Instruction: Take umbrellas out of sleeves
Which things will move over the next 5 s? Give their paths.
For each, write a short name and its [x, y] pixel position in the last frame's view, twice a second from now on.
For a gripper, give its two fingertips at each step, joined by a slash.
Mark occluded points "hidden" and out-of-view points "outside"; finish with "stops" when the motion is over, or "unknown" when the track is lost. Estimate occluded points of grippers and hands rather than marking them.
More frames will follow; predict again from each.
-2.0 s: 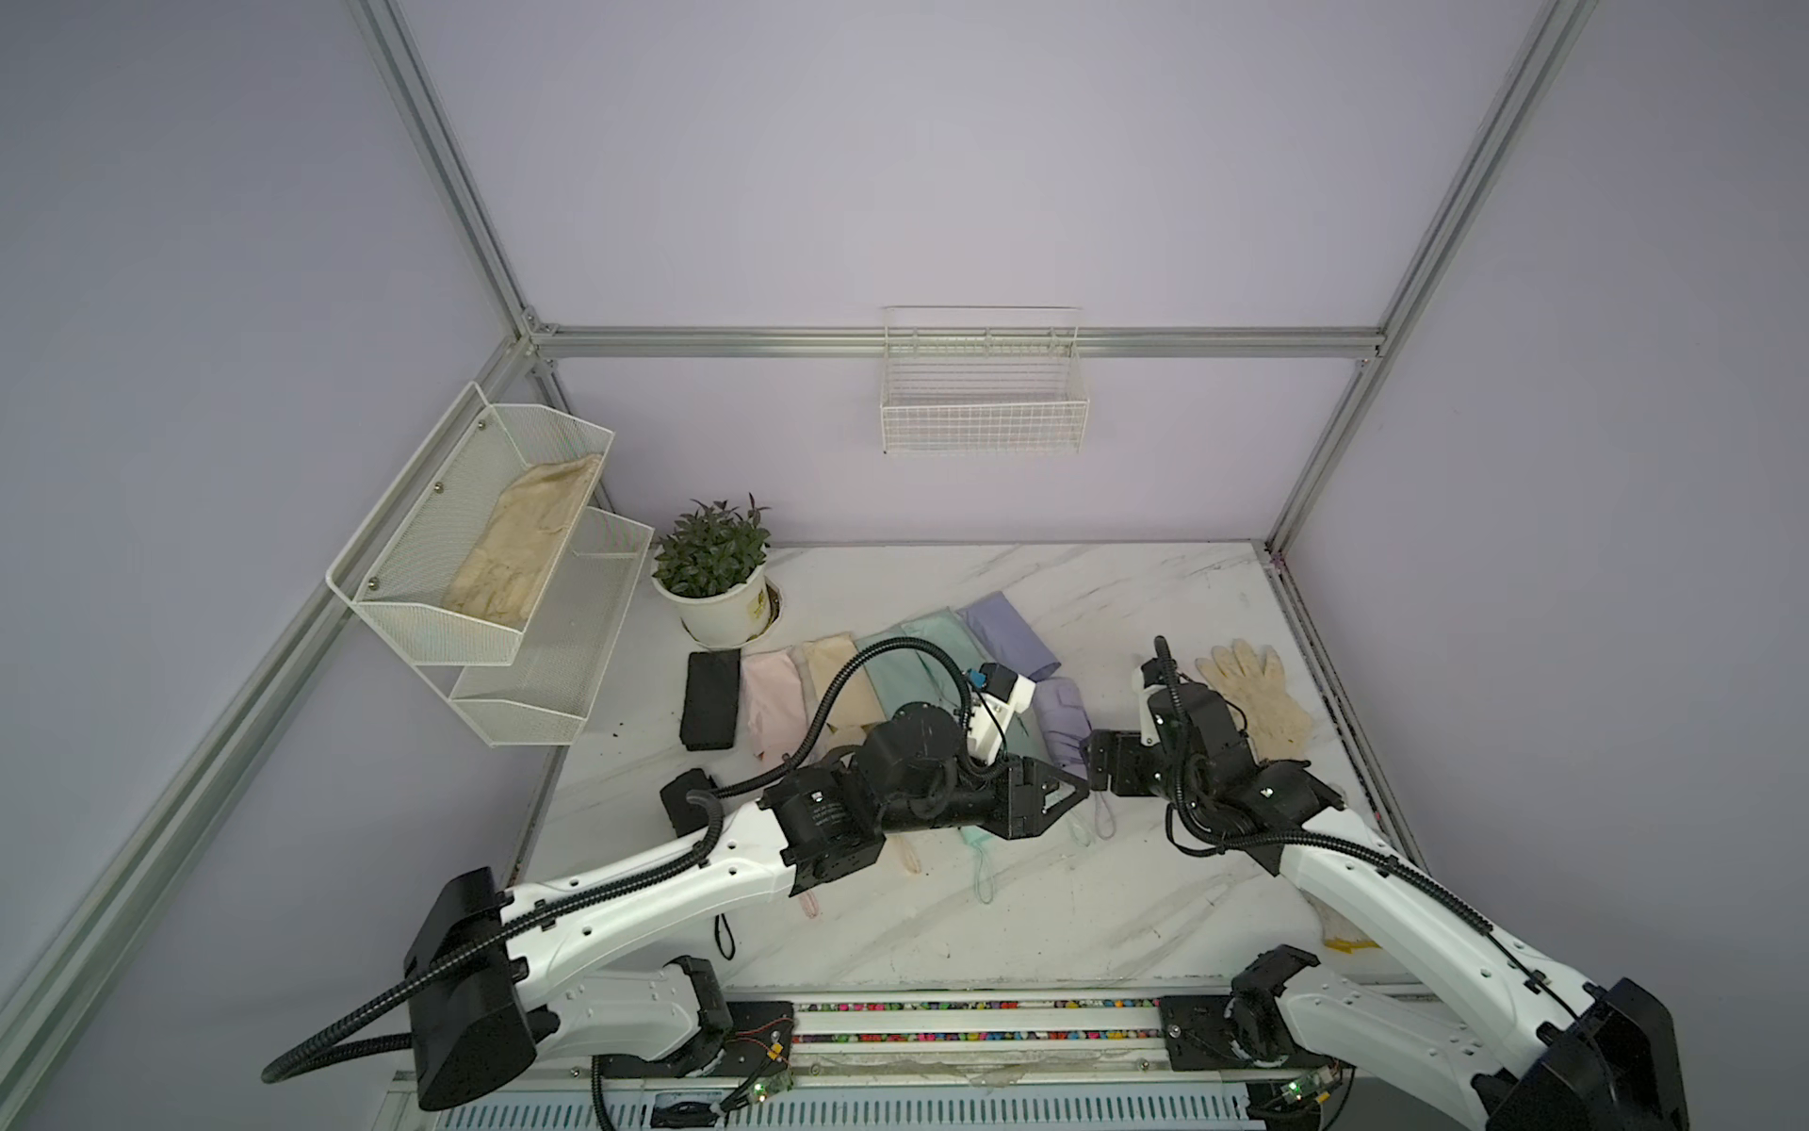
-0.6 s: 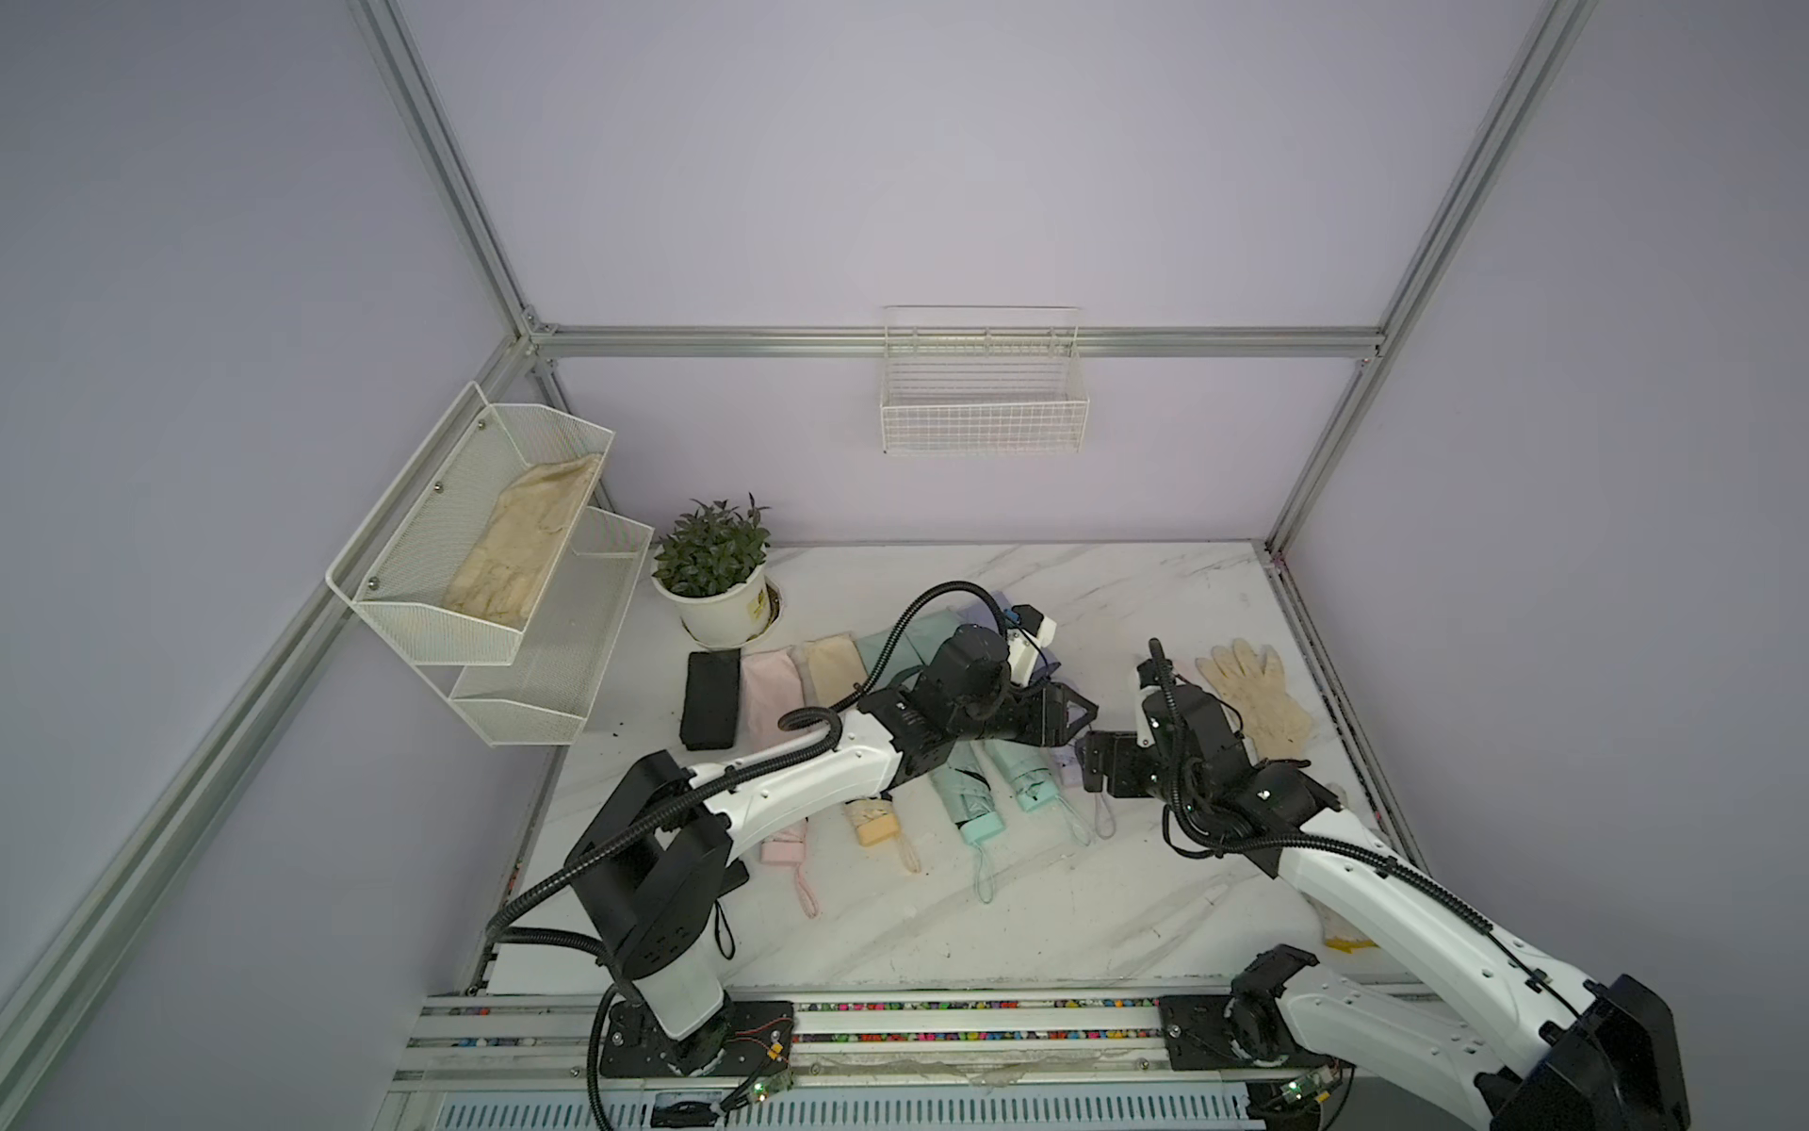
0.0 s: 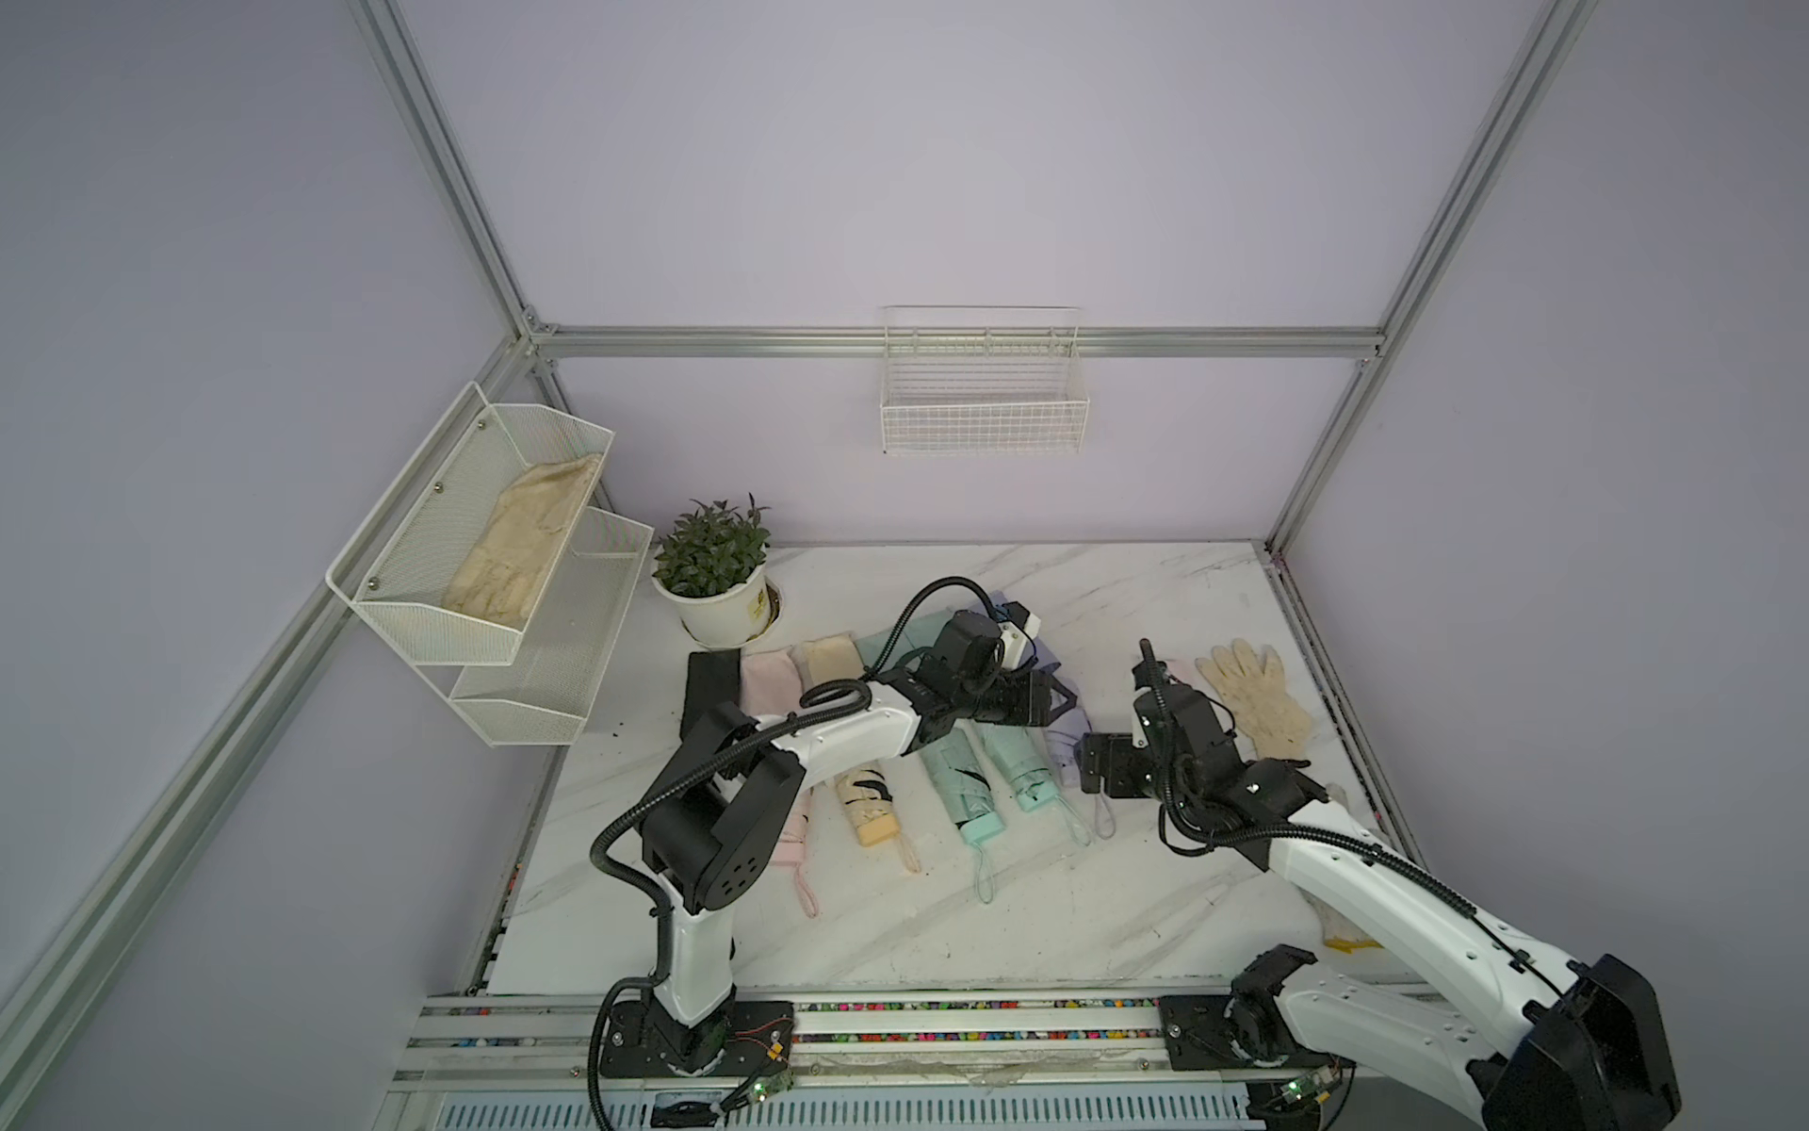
robot's left gripper: [1050, 702]/[1076, 703] [1071, 691]/[1096, 690] [1076, 657]/[1099, 656] [1065, 691]/[1087, 690] [1149, 783]/[1174, 790] [1142, 782]/[1169, 789] [1112, 777]/[1138, 781] [1094, 731]/[1122, 737] [1090, 688]/[1118, 692] [1098, 678]/[1122, 688] [1100, 676]/[1115, 706]
robot's right gripper: [1076, 750]/[1141, 751] [1080, 752]/[1147, 754] [1090, 753]/[1159, 758] [1141, 723]/[1200, 751] [1164, 638]/[1218, 672] [1145, 662]/[1193, 688] [1130, 652]/[1163, 674] [1144, 629]/[1185, 661] [1170, 676]/[1214, 709] [1167, 704]/[1210, 737] [1168, 711]/[1213, 743]

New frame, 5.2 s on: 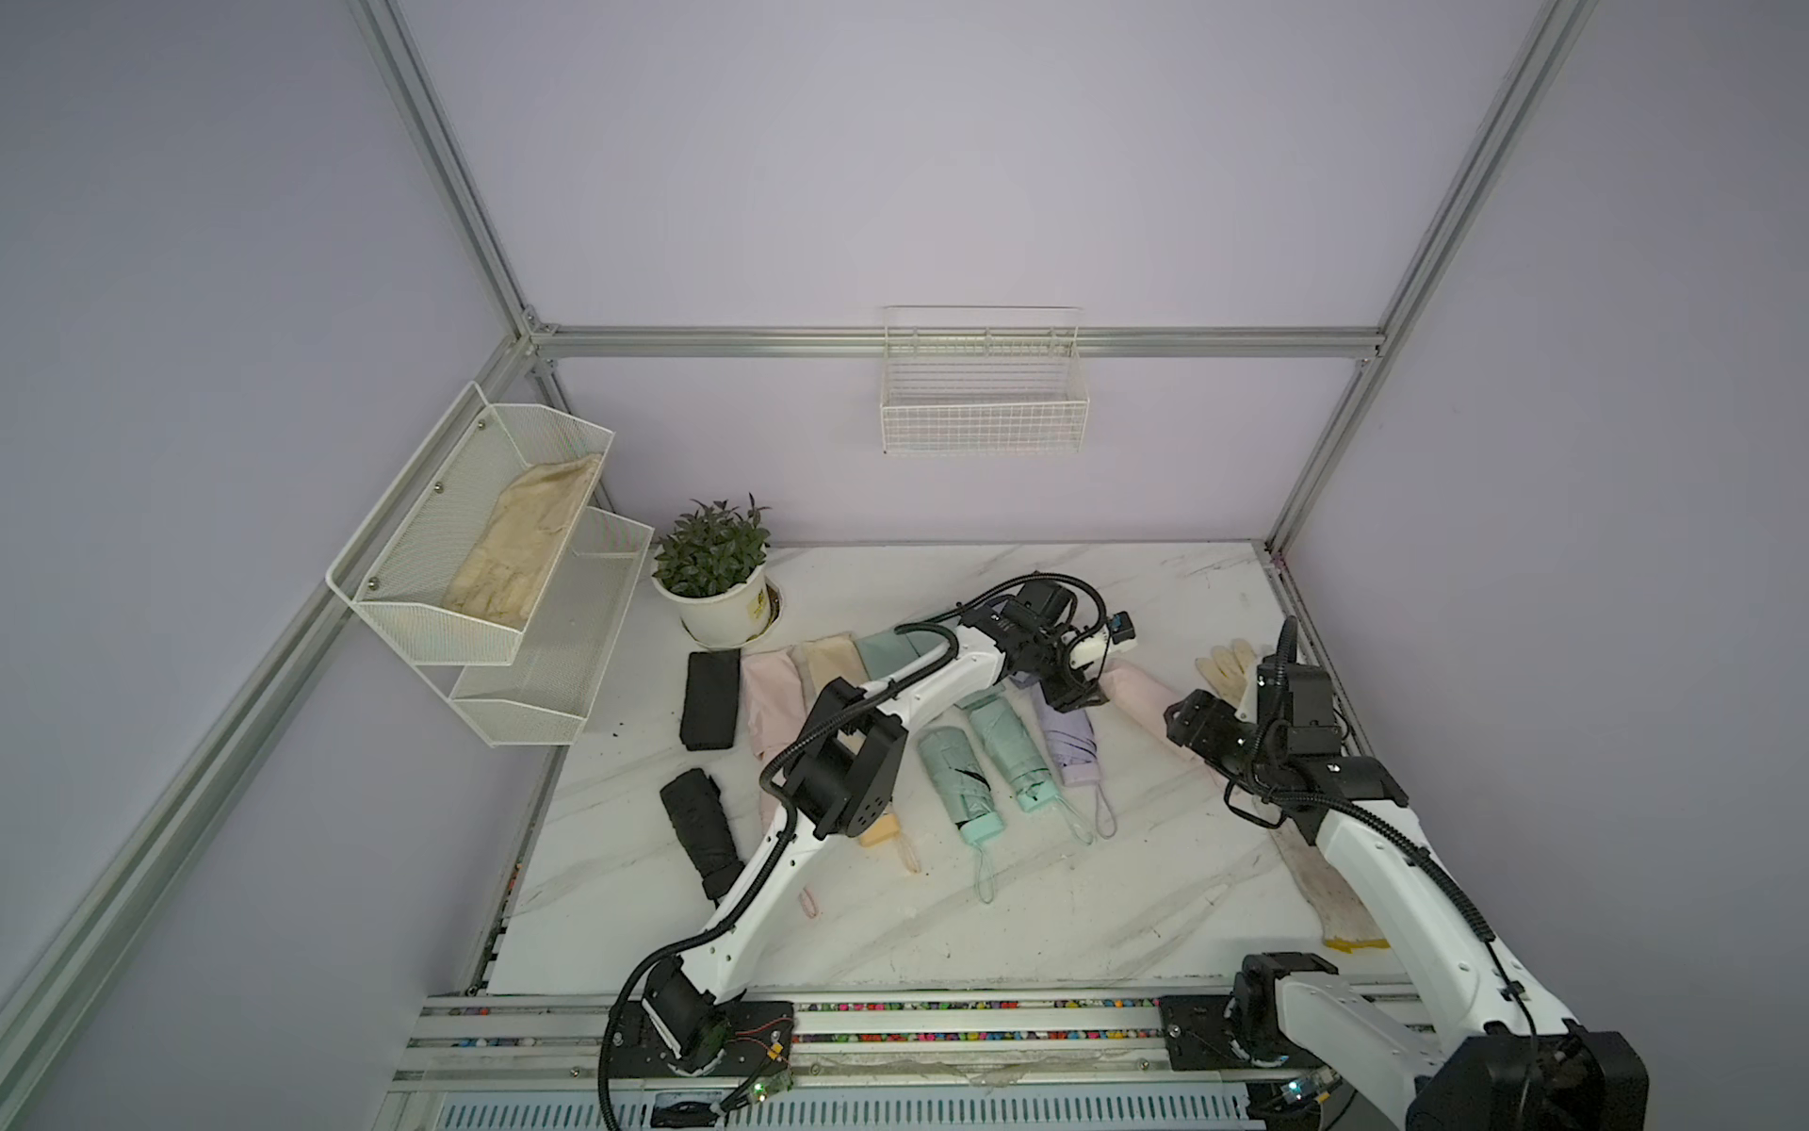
robot's left gripper: [1094, 665]/[1107, 701] [1104, 647]/[1116, 687] [1100, 663]/[1111, 698] [1112, 669]/[1118, 691] [1111, 676]/[1116, 694] [1110, 682]/[1110, 684] [1096, 655]/[1097, 657] stops
robot's right gripper: [1167, 712]/[1211, 744] [1167, 714]/[1212, 745] [1168, 720]/[1213, 750] [1167, 721]/[1212, 751] [1166, 722]/[1211, 752] [1167, 722]/[1212, 752] [1166, 738]/[1213, 771] [1163, 751]/[1188, 770] [1152, 768]/[1174, 784] [1169, 755]/[1175, 760] [1153, 766]/[1154, 767]

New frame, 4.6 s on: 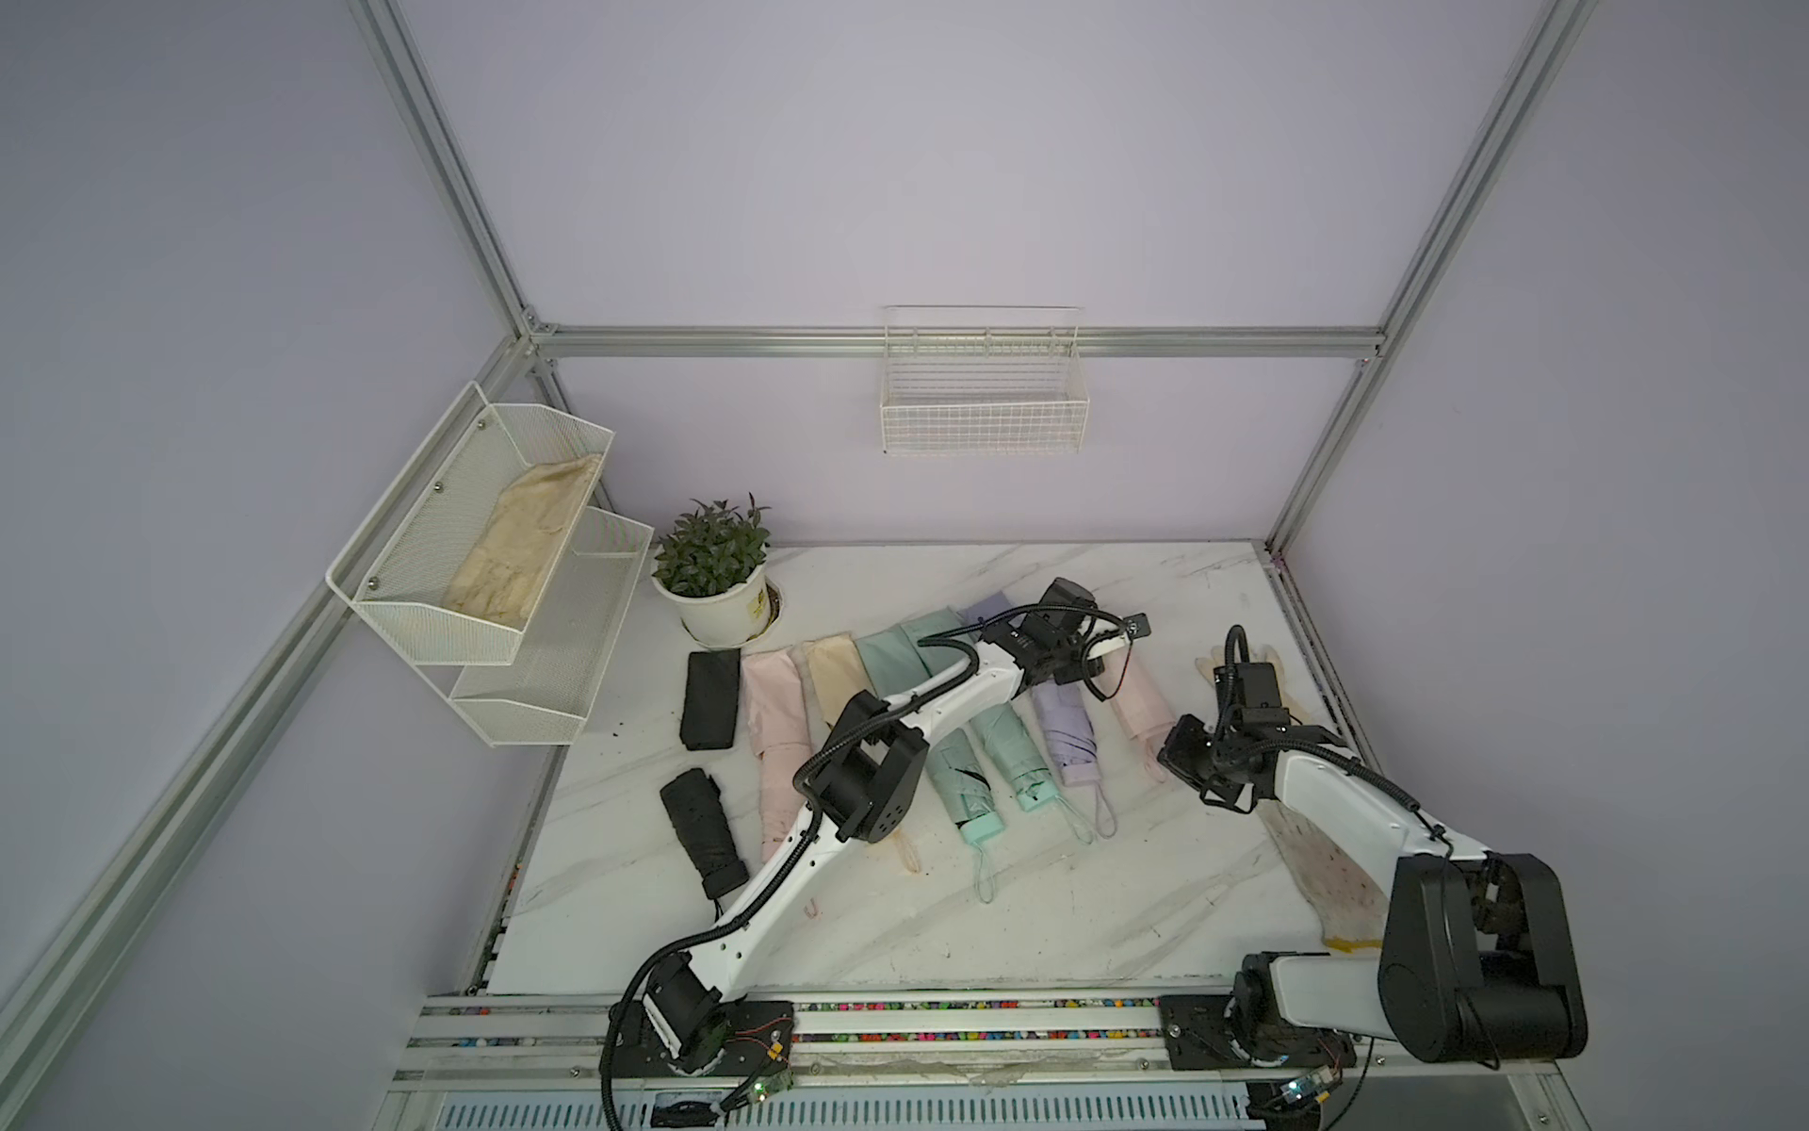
robot's left gripper: [1099, 641]/[1099, 643] [1098, 641]/[1099, 643] [1098, 641]/[1099, 643] [1098, 642]/[1098, 643] [1098, 643]/[1099, 645] [1098, 643]/[1098, 645] [1100, 636]/[1100, 637] [1100, 625]/[1100, 627] [1098, 626]/[1098, 627] [1091, 622]/[1091, 624] [1064, 602]/[1064, 604]
robot's right gripper: [1168, 760]/[1169, 761] [1153, 764]/[1154, 765] [1154, 764]/[1155, 765] [1151, 769]/[1152, 769] [1157, 756]/[1158, 756] [1150, 768]/[1151, 768] [1148, 768]/[1149, 769] [1143, 776]/[1144, 777] [1140, 788]/[1141, 789] stops

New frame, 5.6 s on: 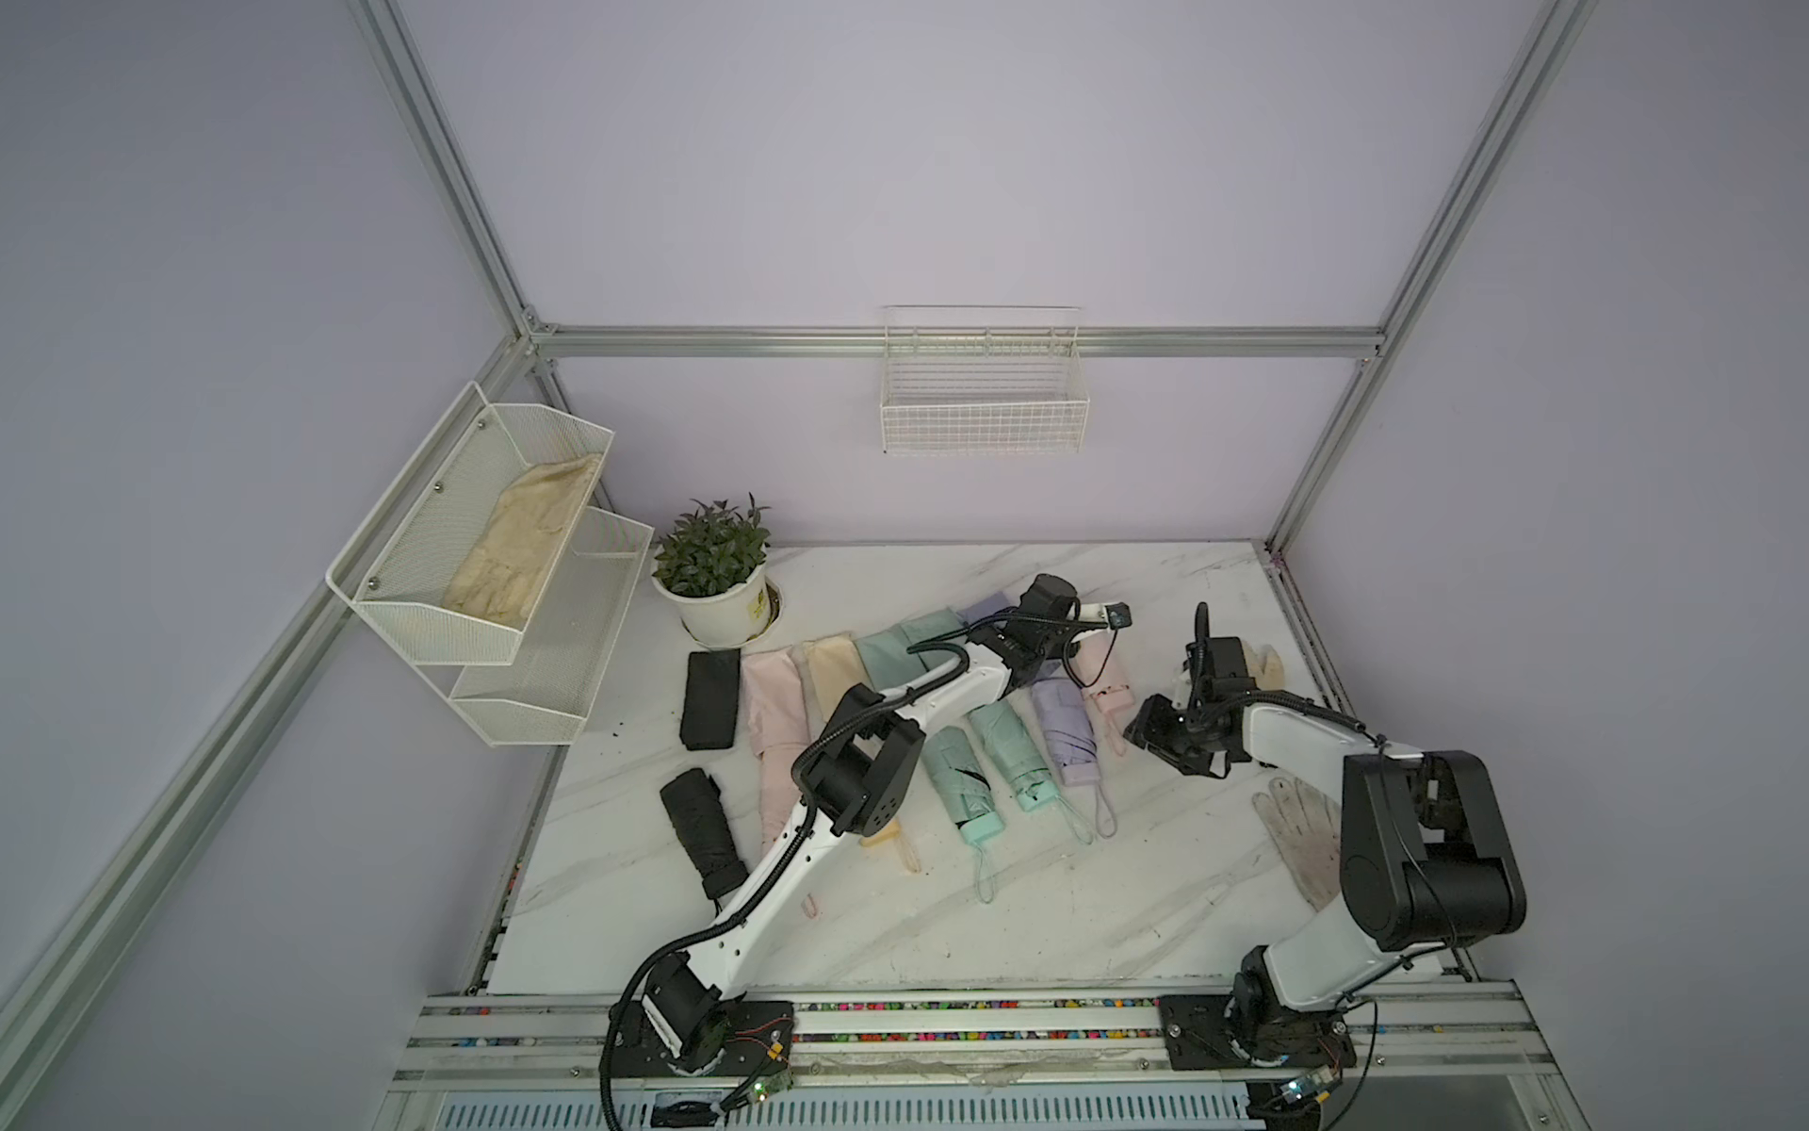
pink umbrella sleeve: [1100, 662] [1097, 662] [1095, 662] [1098, 663] [1102, 665] [1105, 667] [1096, 646] [1088, 636] stops
robot's left gripper: [1070, 605]/[1070, 606] [1070, 605]/[1070, 606] [1070, 605]/[1070, 606] [1075, 609]/[1075, 611] [1077, 610]/[1078, 612] [1078, 607]/[1078, 609] [1068, 587]/[1069, 588] [1066, 584]/[1066, 586] [1066, 582]/[1066, 584] [1066, 582]/[1066, 583] [1059, 560]/[1060, 562]
robot's right gripper: [1124, 733]/[1151, 749] [1091, 727]/[1125, 734] [1117, 737]/[1124, 738] [1131, 751]/[1132, 751] [1132, 767]/[1133, 767] [1132, 768]/[1133, 768] [1137, 769]/[1138, 769] [1152, 773]/[1153, 773] [1139, 774]/[1167, 787] [1095, 749]/[1114, 757] [1092, 732]/[1109, 740]

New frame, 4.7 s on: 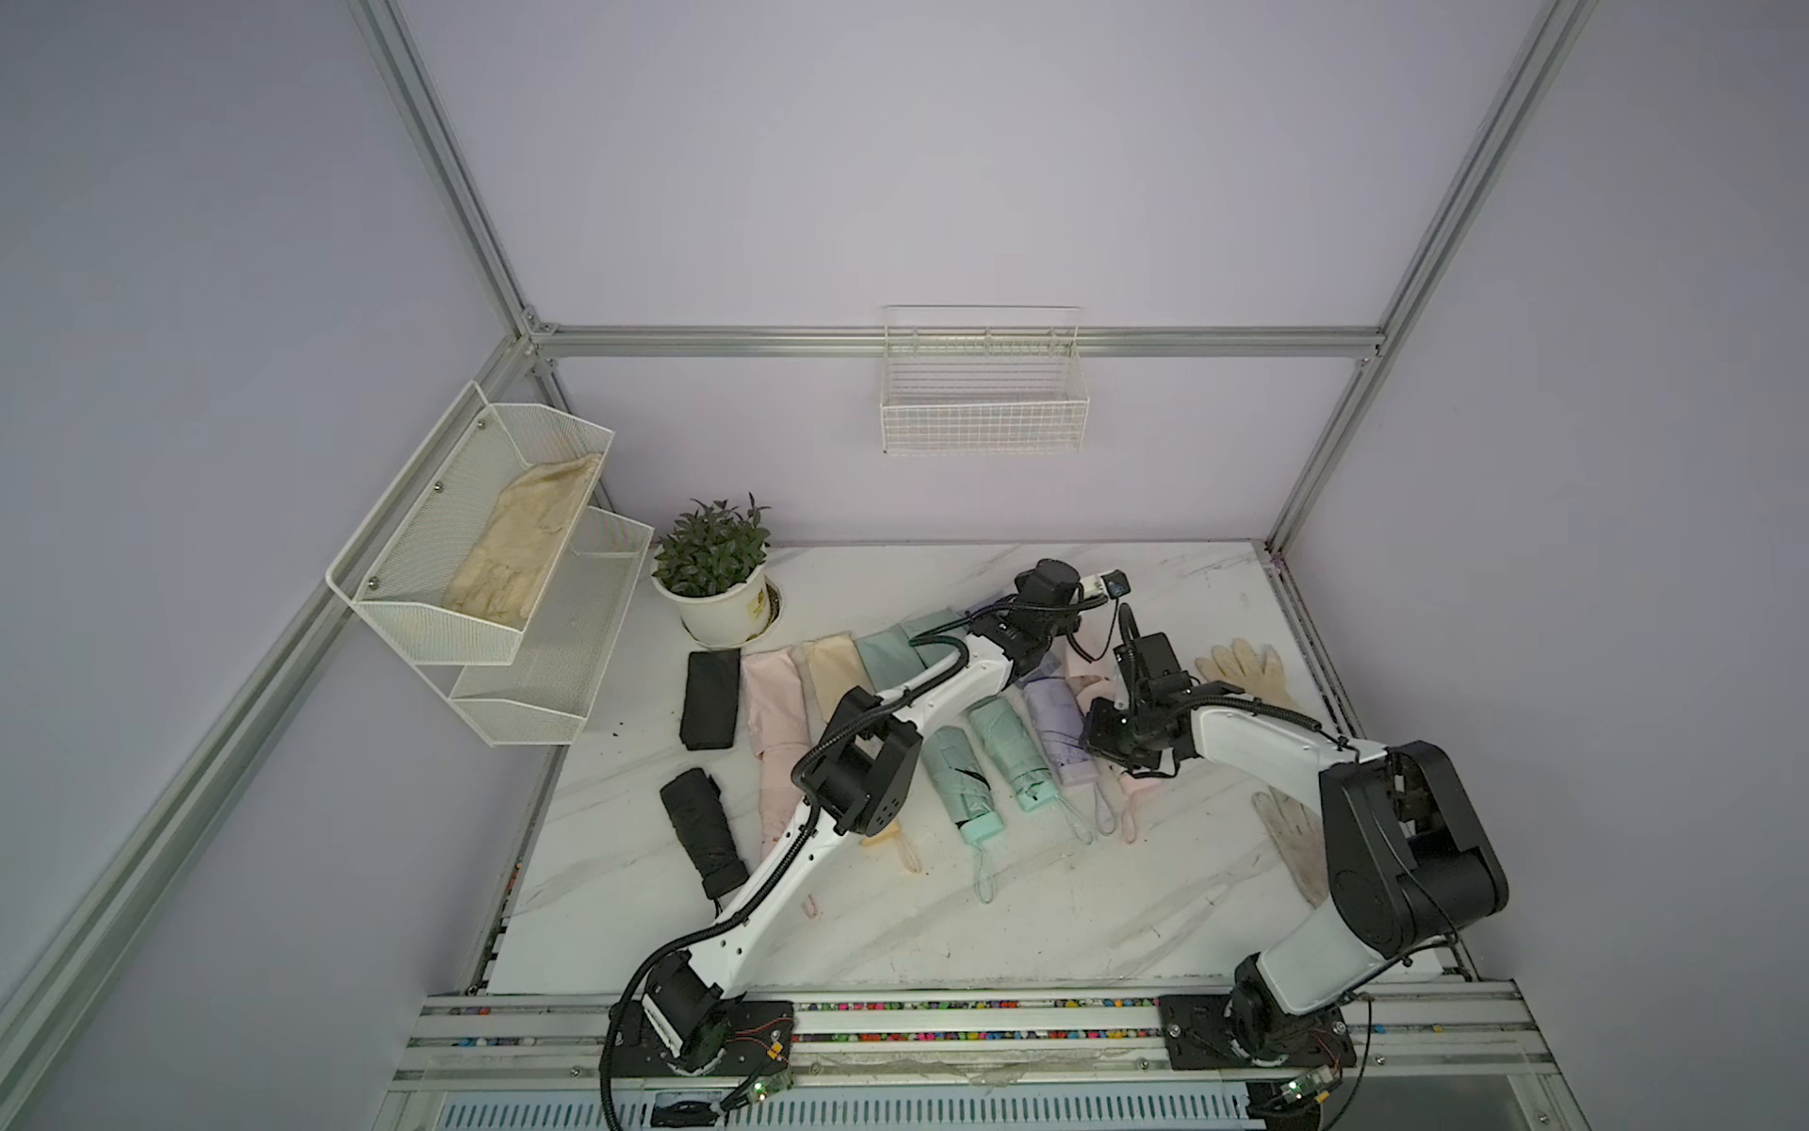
robot's left gripper: [1061, 576]/[1062, 578] [1058, 554]/[1059, 555] [1063, 554]/[1064, 555] [1039, 538]/[1081, 582] [1013, 543]/[1061, 584] [953, 567]/[1023, 601] [793, 650]/[875, 664] [719, 721]/[801, 720] [671, 740]/[750, 727] stops
robot's right gripper: [1082, 740]/[1100, 747] [1096, 717]/[1114, 725] [1123, 687]/[1141, 696] [1128, 709]/[1147, 717] [1132, 715]/[1151, 723] [1131, 707]/[1151, 715] [1163, 639]/[1229, 666] [1166, 661]/[1237, 677] [1151, 673]/[1221, 681] [1140, 684]/[1208, 689] [1135, 677]/[1202, 682]

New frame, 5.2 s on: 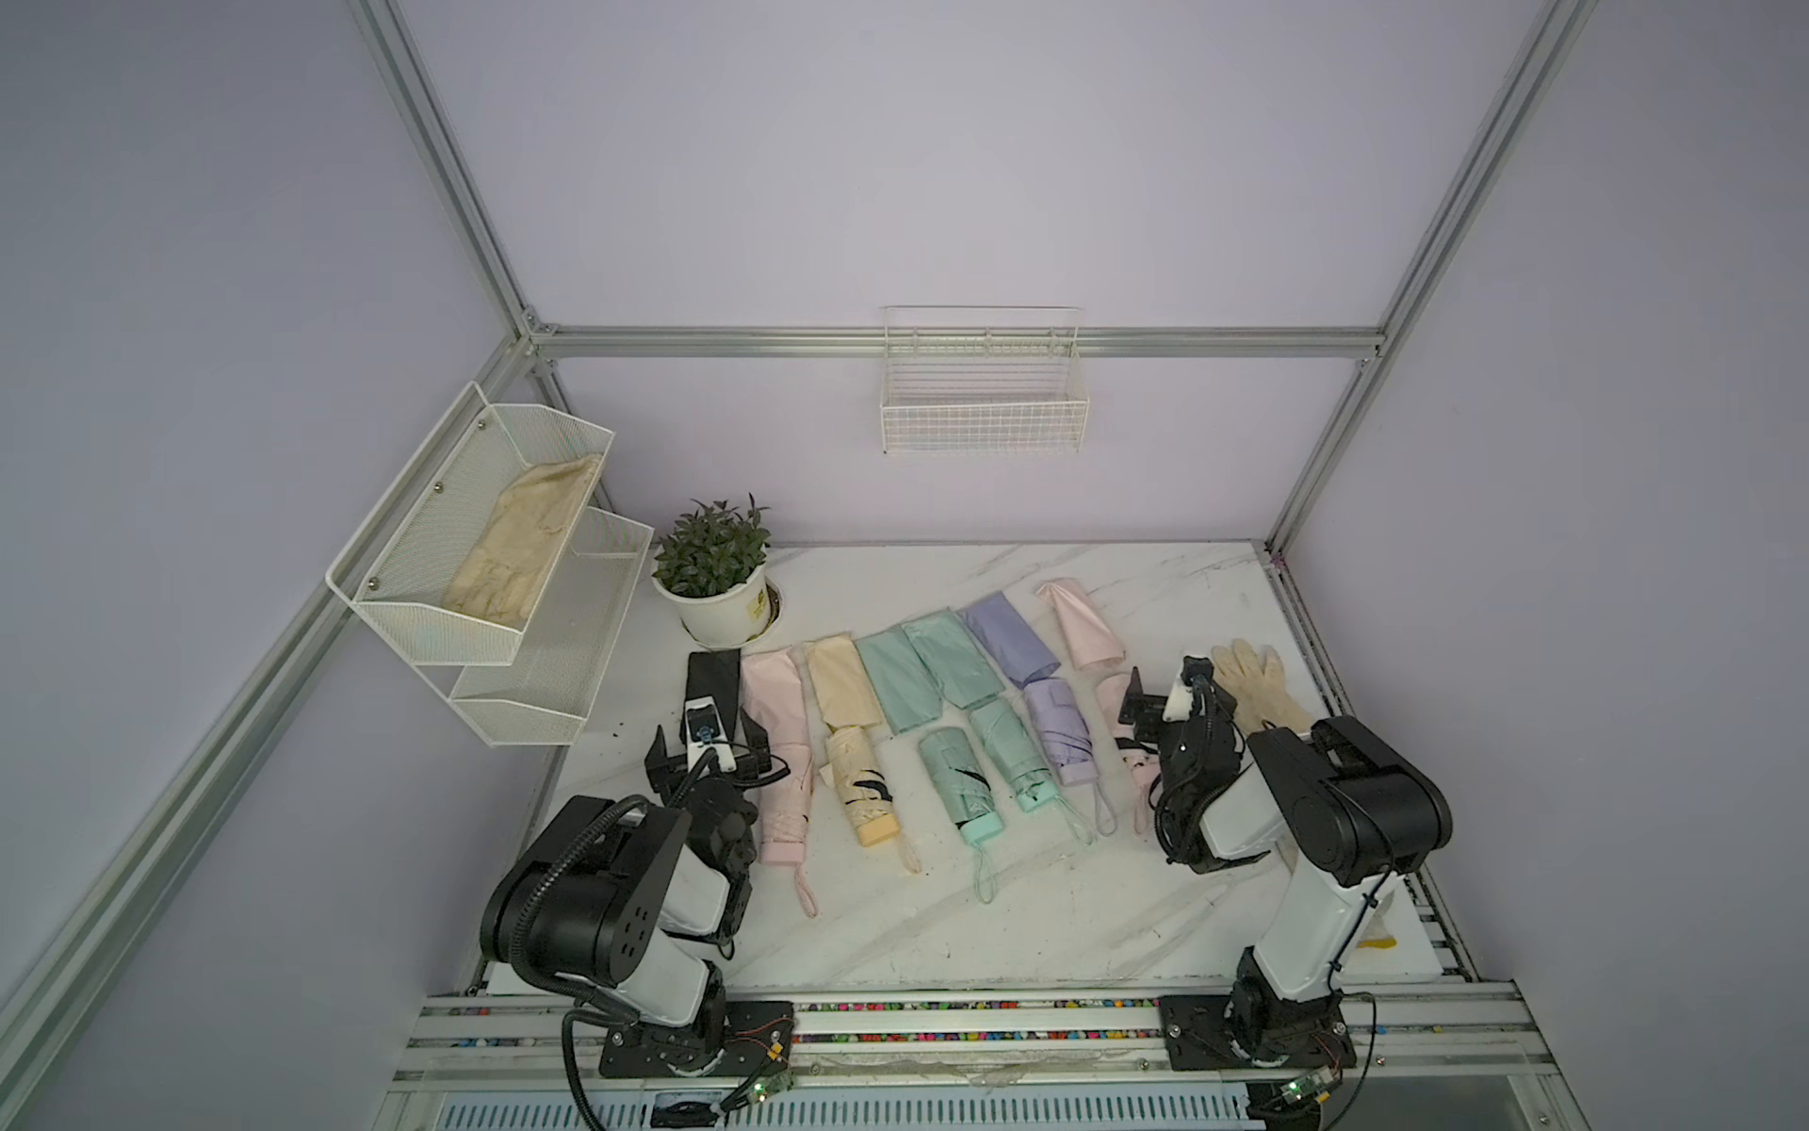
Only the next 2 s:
robot's left gripper: [665, 727]/[740, 712] [680, 684]/[751, 679] [698, 693]/[766, 692] stops

